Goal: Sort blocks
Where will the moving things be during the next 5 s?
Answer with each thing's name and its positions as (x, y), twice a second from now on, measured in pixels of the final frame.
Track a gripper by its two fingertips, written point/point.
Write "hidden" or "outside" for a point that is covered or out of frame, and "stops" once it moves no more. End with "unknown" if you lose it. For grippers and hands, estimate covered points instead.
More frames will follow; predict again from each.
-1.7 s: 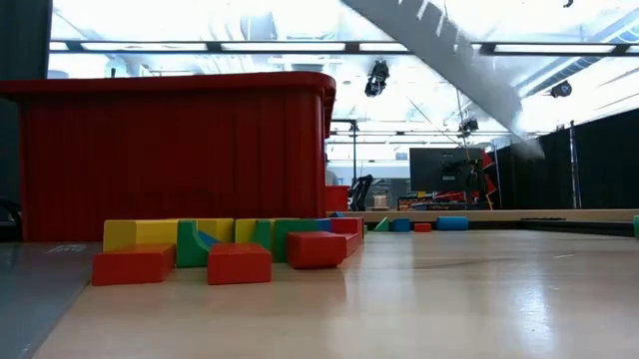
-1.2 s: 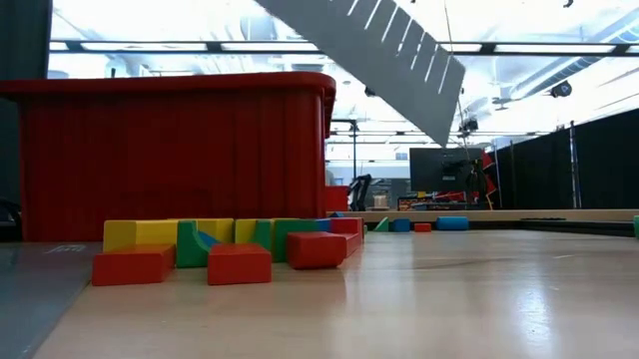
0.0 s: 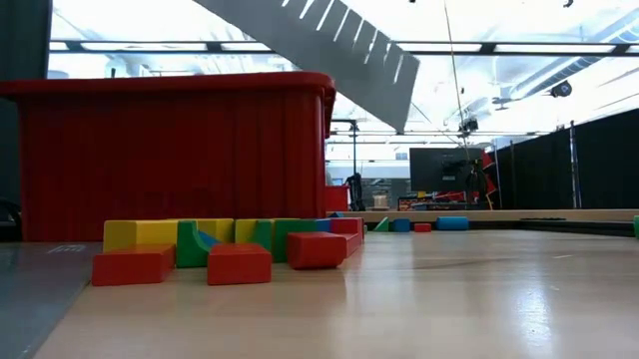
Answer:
gray slotted divider: (282, 14) (269, 4) (256, 2) (244, 5) (243, 7) (240, 7) (238, 7) (226, 17) (222, 27) (218, 31) (202, 39)
right gripper: outside (371, 14)/(386, 26) (369, 19)/(383, 31) (366, 26)/(379, 40) (369, 30)/(378, 46) (369, 44)/(377, 60) (354, 55)/(370, 68) (351, 47)/(355, 50) (343, 30)/(345, 33) (344, 30)/(346, 33) (349, 39)/(351, 42)

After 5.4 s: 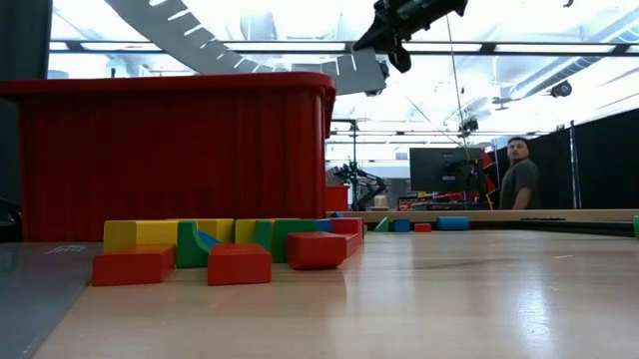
gray slotted divider: (190, 45) (186, 41) (179, 35) (146, 37) (125, 42) (139, 44) (139, 45) (165, 43) (193, 46) (202, 64) (204, 91)
right gripper: (352, 47)/(355, 50) (344, 35)/(346, 39) (342, 29)/(347, 37) (343, 26)/(350, 40) (343, 23)/(350, 41) (340, 33)/(347, 51) (337, 39)/(345, 57) stops

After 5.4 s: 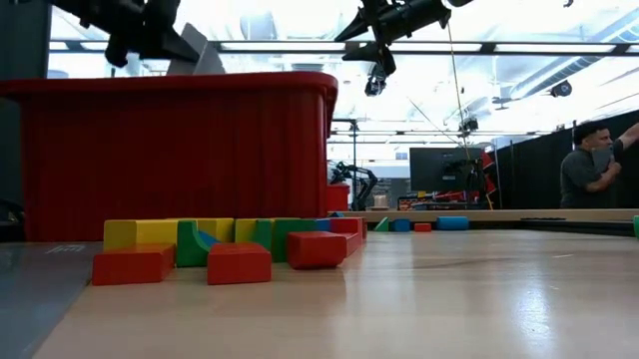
gray slotted divider: (205, 115) (191, 139) (181, 151) (180, 155) (174, 148) (164, 140) hidden hidden hidden hidden hidden
left gripper: (200, 56)/(197, 61) (169, 84)/(165, 88) (156, 88)/(138, 99) (160, 86)/(137, 100) (154, 86)/(144, 94) (129, 83)/(125, 87) (101, 95)/(96, 99) (107, 93)/(96, 100) (129, 80)/(111, 90) (130, 62)/(114, 73) (117, 52)/(101, 61)
right gripper: (333, 40)/(341, 58) (333, 40)/(341, 58) (333, 40)/(341, 58) (333, 40)/(341, 58) (334, 41)/(341, 58) (335, 42)/(343, 59) (335, 43)/(343, 60) (336, 43)/(344, 61) (336, 44)/(344, 61) (342, 62)/(350, 77) (334, 86)/(341, 102)

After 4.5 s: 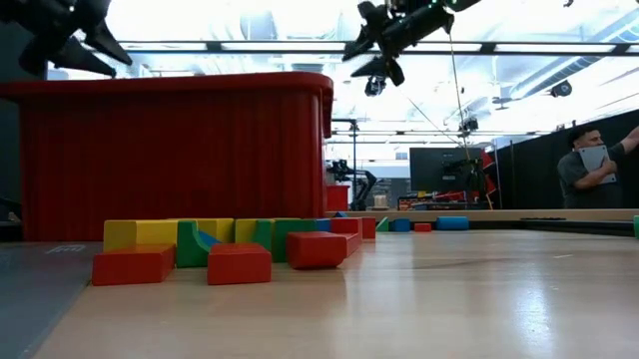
left gripper: (131, 63)/(115, 74) (117, 53)/(102, 62) (104, 45)/(90, 51) (98, 48)/(93, 52) (106, 53)/(103, 57) (112, 57)/(109, 60) (128, 63)/(125, 67) (137, 65)/(133, 68) (146, 67)/(142, 70) stops
right gripper: (342, 60)/(350, 76) (335, 85)/(342, 100) (329, 105)/(334, 120) (326, 98)/(330, 110) (324, 98)/(326, 103) (318, 89)/(321, 92) (310, 94)/(313, 97) (308, 102)/(310, 105) (305, 110)/(307, 113) (309, 109)/(311, 112) (314, 108)/(316, 111)

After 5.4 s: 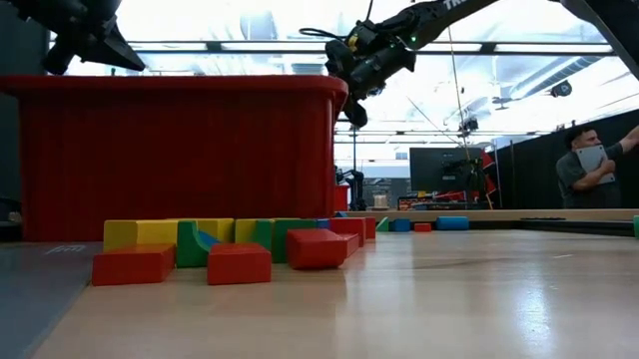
red plastic bin: (176, 157) (191, 153) (204, 151) (219, 149) (263, 150) (267, 150) (258, 150) stops
red rectangular block: (133, 264) (134, 267) (137, 270) (138, 273) (143, 274) stops
yellow rectangular block: (141, 242) (139, 243) (136, 244) (141, 245) (163, 245) stops
green arch block: (224, 244) (224, 244) (223, 245) (223, 246) (241, 246) stops
right gripper: (318, 107)/(319, 110) (327, 108)/(330, 111) (334, 109)/(336, 112) (340, 111)/(342, 114) (354, 114)/(356, 117) (351, 111)/(353, 114) (343, 106)/(346, 109) (339, 100)/(343, 104) (348, 89)/(359, 97) (331, 78)/(354, 89) (330, 81)/(349, 91)

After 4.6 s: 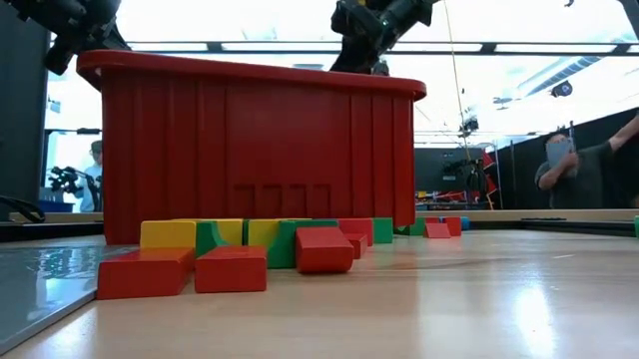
red plastic bin: (255, 150) (255, 150) (255, 150) (257, 150) (283, 151) (298, 151) (303, 152) (307, 153) stops
red rectangular block: (145, 274) (145, 274) (145, 274) (145, 274) (150, 274) (189, 275) (225, 276) (243, 277) (247, 277) stops
red rectangular block: (231, 270) (231, 270) (231, 270) (231, 270) (232, 270) (262, 270) (297, 271) (317, 271) (321, 271) stops
red half-round block: (323, 250) (323, 250) (323, 250) (323, 250) (327, 251) (347, 254) (367, 254) (378, 254) (383, 254) stops
yellow rectangular block: (168, 245) (168, 245) (168, 245) (168, 245) (173, 245) (212, 245) (247, 246) (265, 246) (270, 246) stops
green arch block: (246, 246) (246, 246) (246, 246) (246, 246) (251, 246) (288, 246) (323, 246) (341, 246) (346, 246) stops
flat gray sheet: (50, 282) (50, 282) (50, 282) (50, 282) (52, 283) (71, 289) (87, 293) (95, 294) stops
right gripper: (326, 76)/(349, 87) (330, 82)/(348, 92) (348, 82)/(364, 92) (388, 94)/(393, 97) (408, 110)/(412, 112) (416, 120)/(420, 122) (421, 126)/(425, 128) (425, 129)/(429, 131) (422, 126)/(426, 128) (414, 121)/(421, 123) (400, 113)/(413, 116)

